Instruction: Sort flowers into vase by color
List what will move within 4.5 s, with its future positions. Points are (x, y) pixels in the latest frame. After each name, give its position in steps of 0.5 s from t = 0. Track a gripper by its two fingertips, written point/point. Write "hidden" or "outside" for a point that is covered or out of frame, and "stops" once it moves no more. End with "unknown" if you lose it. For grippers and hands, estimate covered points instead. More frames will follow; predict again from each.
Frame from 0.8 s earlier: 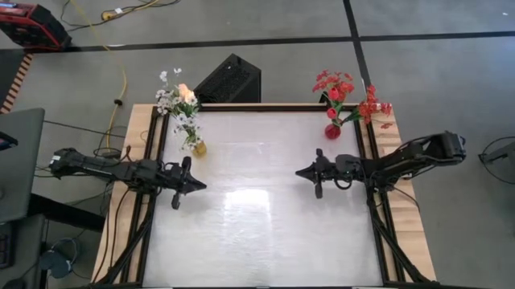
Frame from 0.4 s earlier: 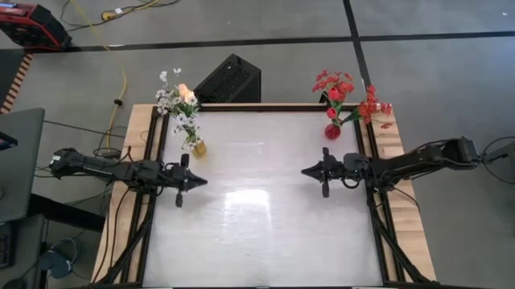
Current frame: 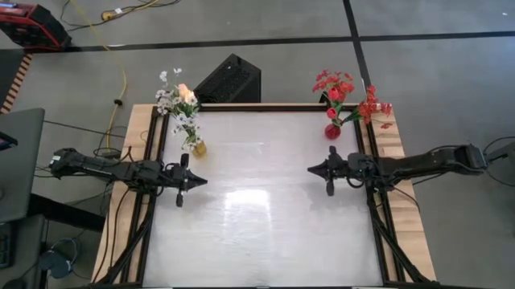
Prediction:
robot's right gripper: (307, 169)/(307, 169) (314, 171)/(314, 171) (319, 170)/(319, 170) stops

